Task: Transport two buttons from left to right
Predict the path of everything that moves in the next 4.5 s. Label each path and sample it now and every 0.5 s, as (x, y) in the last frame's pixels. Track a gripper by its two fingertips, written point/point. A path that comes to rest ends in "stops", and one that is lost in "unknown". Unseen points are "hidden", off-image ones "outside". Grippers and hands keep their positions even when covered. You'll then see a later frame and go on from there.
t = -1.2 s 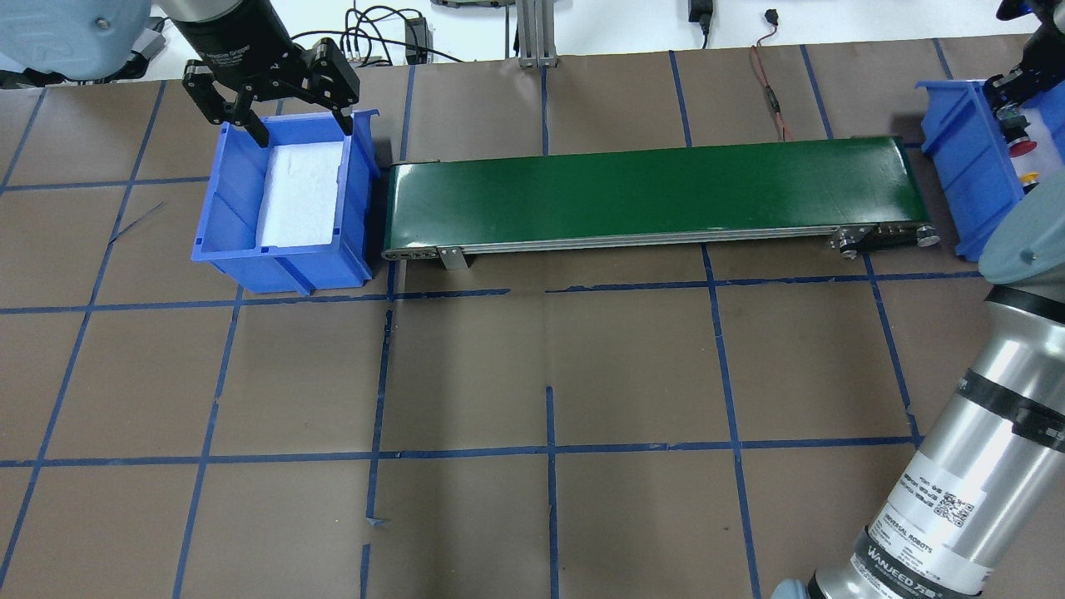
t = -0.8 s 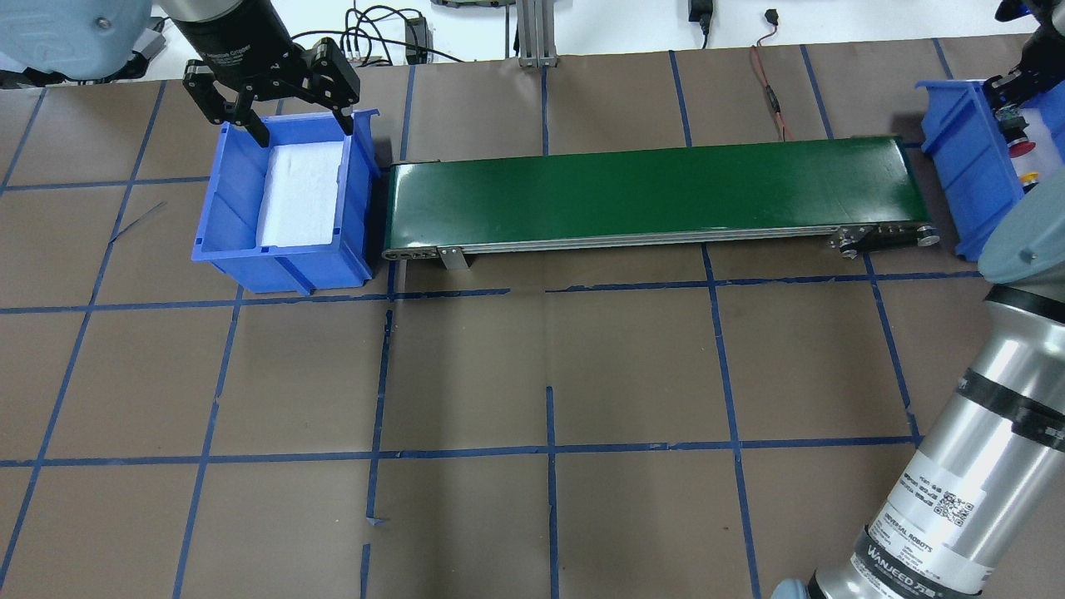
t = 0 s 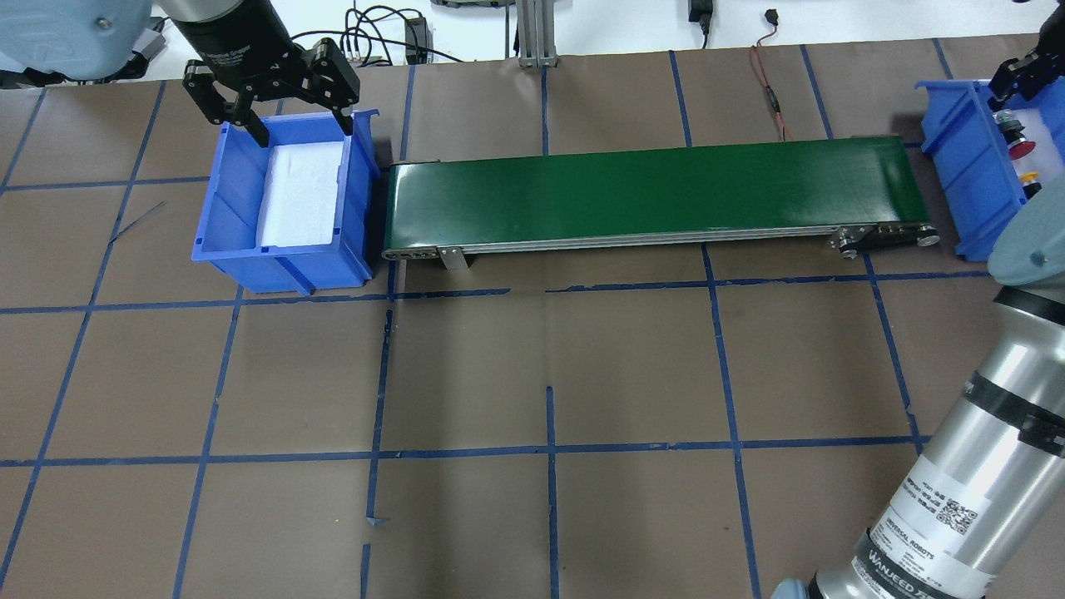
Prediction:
robot's right gripper: (995, 107)/(1025, 97) (1038, 70)/outside (972, 26)/(1016, 15) outside (779, 45)/(860, 39) (775, 159)/(860, 150) (800, 195)/(891, 182) (803, 202)/(894, 187) (799, 189)/(889, 174) (797, 189)/(886, 175)

